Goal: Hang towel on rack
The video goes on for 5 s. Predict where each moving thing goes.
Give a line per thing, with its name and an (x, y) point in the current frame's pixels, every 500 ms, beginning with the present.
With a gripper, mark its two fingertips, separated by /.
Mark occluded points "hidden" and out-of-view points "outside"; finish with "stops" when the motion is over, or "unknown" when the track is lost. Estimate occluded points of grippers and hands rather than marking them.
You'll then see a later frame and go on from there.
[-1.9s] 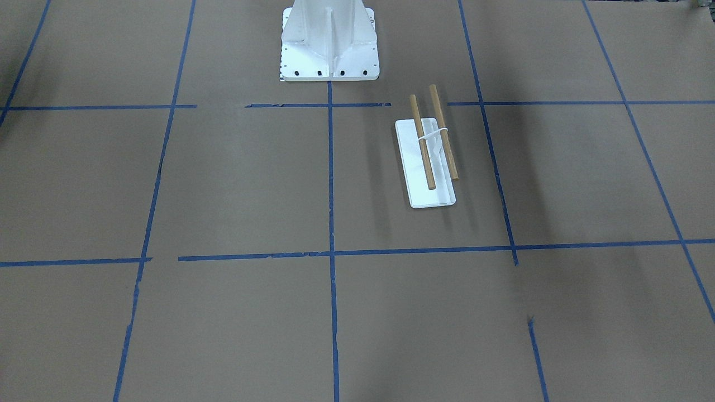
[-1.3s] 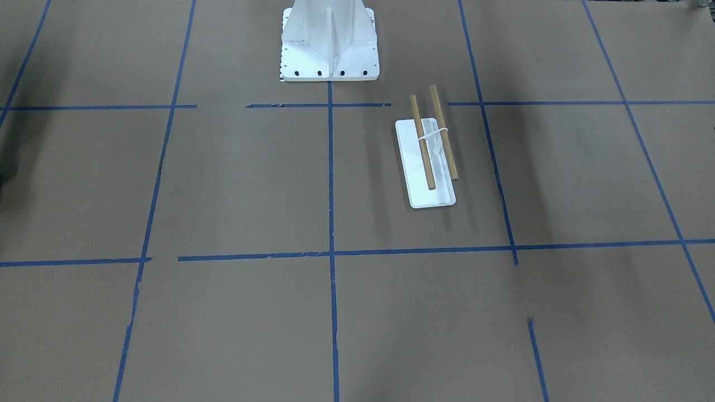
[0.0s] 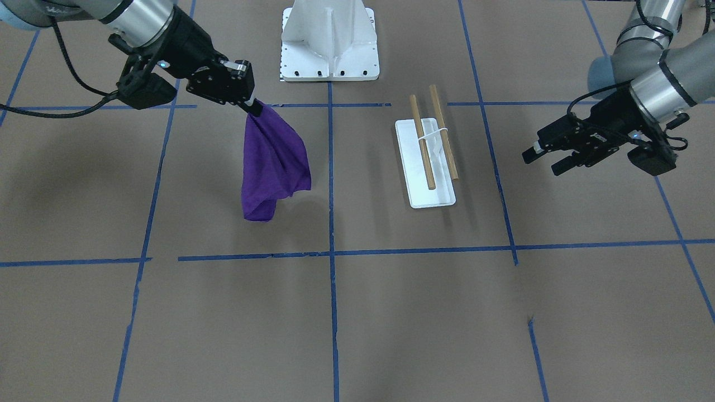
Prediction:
purple towel: (271, 163) (294, 160) (316, 156) (335, 153) stops
left gripper: (257, 115)/(261, 111) (284, 108)/(289, 104) (312, 100)/(316, 96) (335, 94)/(340, 91) (336, 94)/(340, 91) (337, 95)/(340, 92) (337, 95)/(341, 93) (333, 100)/(336, 98) stops
right gripper: (524, 159)/(554, 171) (462, 153)/(483, 161) (400, 148)/(413, 152) (346, 143)/(351, 144) (339, 143)/(345, 144) (332, 142)/(339, 143) (330, 141)/(336, 142) (339, 137)/(344, 138) stops

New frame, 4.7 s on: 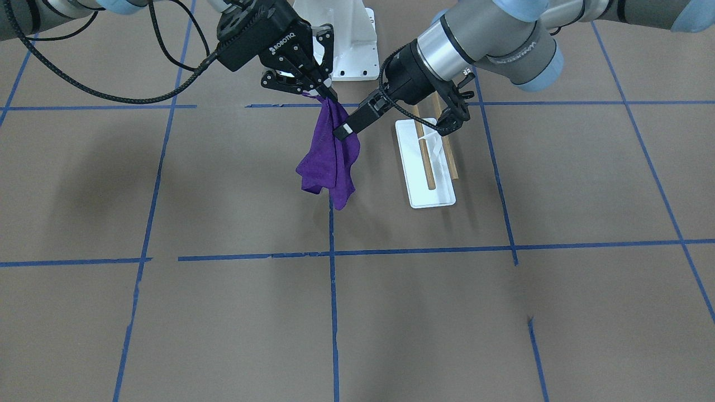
purple towel: (331, 156) (332, 157) (341, 155) (370, 145) (399, 135) (422, 129) (437, 125) (432, 129) (427, 134) stops
left gripper: (334, 100)/(337, 98) (332, 99)/(335, 97) (316, 101)/(325, 96) (266, 111)/(294, 97) (216, 122)/(263, 97) (206, 128)/(253, 106) (186, 136)/(233, 116) (141, 146)/(189, 129) (95, 156)/(145, 143) (23, 173)/(77, 162) outside
right gripper: (336, 135)/(341, 136) (339, 130)/(343, 131) (350, 123)/(353, 124) (381, 111)/(384, 113) (412, 99)/(416, 102) (455, 102)/(459, 104) (492, 107)/(497, 109) (515, 119)/(526, 124) (537, 132)/(555, 139) (573, 142)/(597, 153) outside

